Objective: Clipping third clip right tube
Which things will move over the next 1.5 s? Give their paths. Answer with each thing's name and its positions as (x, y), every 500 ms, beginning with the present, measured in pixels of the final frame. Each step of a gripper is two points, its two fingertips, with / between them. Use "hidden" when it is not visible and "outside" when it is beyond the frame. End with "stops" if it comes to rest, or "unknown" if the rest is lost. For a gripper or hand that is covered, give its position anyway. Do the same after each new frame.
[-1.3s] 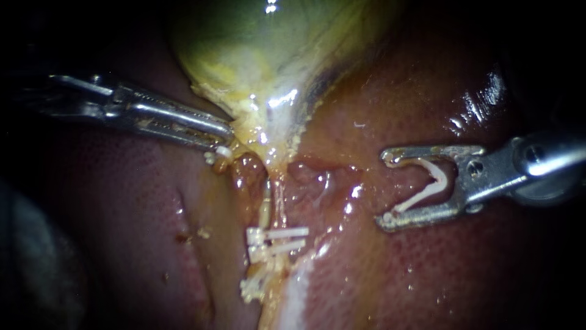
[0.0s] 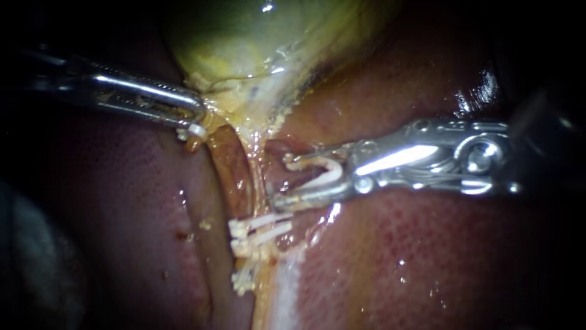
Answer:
white surgical clip: (317, 179) (278, 158) (247, 140) (247, 131)
right gripper: (285, 160)/(272, 203) (244, 142)/(231, 179) (210, 126)/(200, 155) (208, 126)/(206, 137)

